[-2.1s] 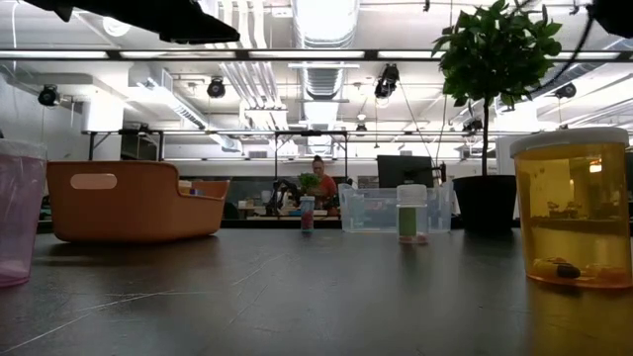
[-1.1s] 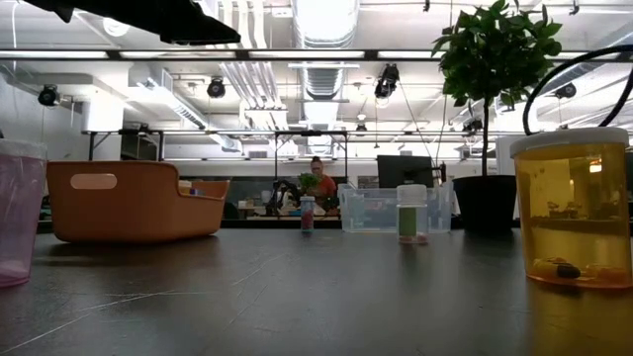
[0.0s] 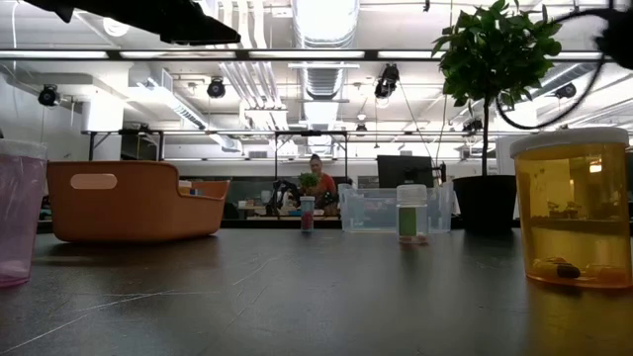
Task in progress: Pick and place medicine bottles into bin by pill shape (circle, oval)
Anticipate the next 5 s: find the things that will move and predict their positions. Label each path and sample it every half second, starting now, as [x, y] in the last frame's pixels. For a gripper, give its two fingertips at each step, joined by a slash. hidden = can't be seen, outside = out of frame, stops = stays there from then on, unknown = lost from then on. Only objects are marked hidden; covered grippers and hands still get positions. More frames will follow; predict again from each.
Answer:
small amber pill bottle: hidden [558, 116] [382, 125] [384, 146] [386, 168] [393, 186] [404, 198] [398, 207] [393, 211] stops
right gripper: outside [556, 101]/[573, 104] [382, 111]/[393, 116] [383, 138]/[392, 140] [385, 165]/[391, 164] [392, 185]/[397, 183] [402, 193]/[409, 191] [396, 199]/[403, 197] [389, 202]/[397, 200] stops

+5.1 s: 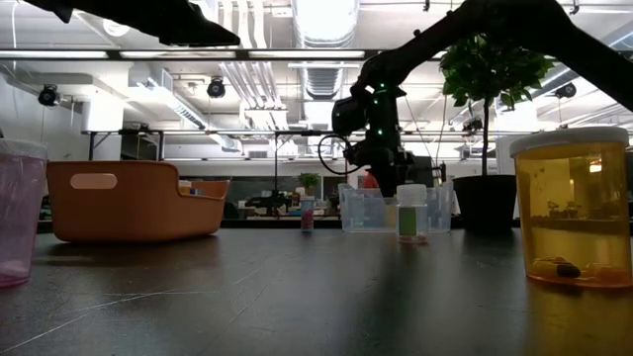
blue bottle with red pills: [307, 215] [307, 215] [307, 215] [307, 215] [307, 215] [307, 215] [307, 215] [307, 215] [307, 214] [307, 211] [304, 186]
left gripper: [240, 40]/[238, 44] [240, 39]/[238, 43] [239, 33]/[239, 43] [259, 49]/[256, 67] [272, 90]/[269, 102] [276, 134]/[274, 132] [294, 172]/[297, 168] [308, 200]/[312, 196] [310, 205]/[314, 201] [310, 200]/[314, 196] [305, 174]/[310, 170]
right gripper: [387, 203]/[402, 200] [369, 154]/[379, 154] [364, 101]/[371, 101] [390, 46]/[398, 38] [417, 16]/[425, 7] [435, 8]/[442, 4] [435, 8]/[442, 4] [435, 10]/[442, 5] stops

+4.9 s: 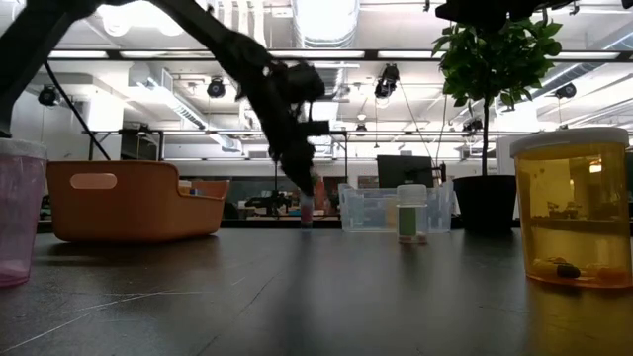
blue bottle with red pills: [307, 209] [292, 95] [247, 77] [181, 123] [120, 166] hidden hidden hidden hidden hidden hidden
left gripper: [310, 197]/[314, 193] [288, 84]/[294, 78] [243, 66]/[250, 59] [183, 111]/[190, 105] [128, 154]/[134, 150] [133, 174]/[140, 169] [133, 187]/[142, 183] [130, 191]/[148, 184] [145, 151]/[160, 144] [197, 69]/[205, 56] outside

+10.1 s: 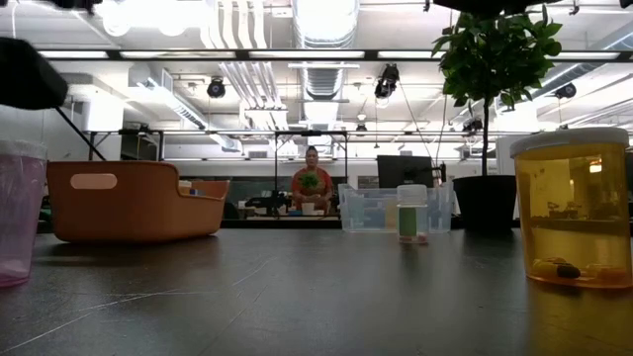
clear bottle with black cap: hidden hidden hidden hidden [26, 59] [67, 54] [51, 69] hidden hidden hidden hidden
left gripper: outside outside outside outside outside [90, 72]/[104, 47] [43, 82]/[62, 65] [47, 125]/[64, 117] [97, 179]/[108, 175] [108, 194]/[121, 190] [103, 183]/[124, 179]

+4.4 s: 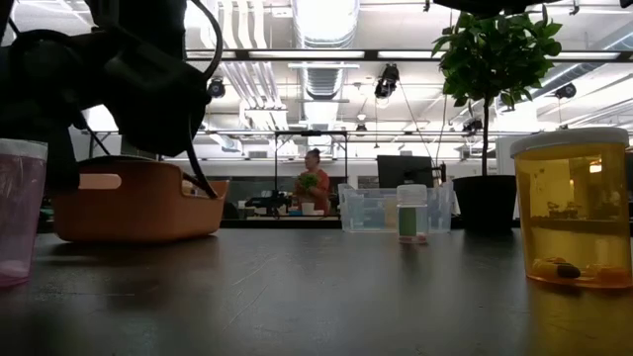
clear bottle with pink pills: hidden hidden hidden hidden hidden hidden hidden hidden hidden [33, 126] [135, 137]
left gripper: [109, 197]/[121, 193] [104, 185]/[124, 181] [100, 173]/[127, 169] outside outside outside outside outside outside [26, 108]/[51, 119] [128, 133]/[145, 128]

